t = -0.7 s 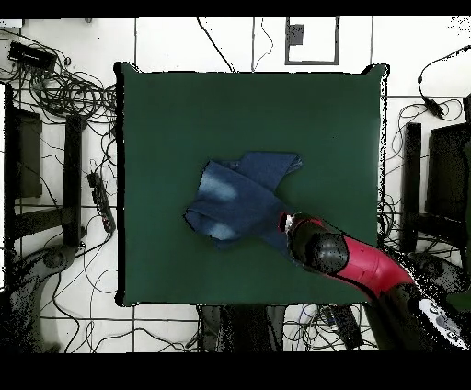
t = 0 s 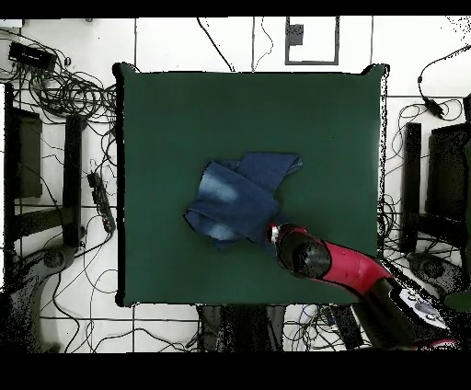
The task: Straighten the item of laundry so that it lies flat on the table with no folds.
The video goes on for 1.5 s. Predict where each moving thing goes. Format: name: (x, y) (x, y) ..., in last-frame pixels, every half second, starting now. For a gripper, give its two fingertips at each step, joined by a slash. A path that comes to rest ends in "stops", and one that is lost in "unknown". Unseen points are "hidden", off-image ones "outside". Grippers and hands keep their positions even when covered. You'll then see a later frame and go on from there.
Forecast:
gripper: (271, 226)/(284, 228) (278, 226)/(279, 226) (278, 226)/(278, 226) (274, 221)/(274, 221)

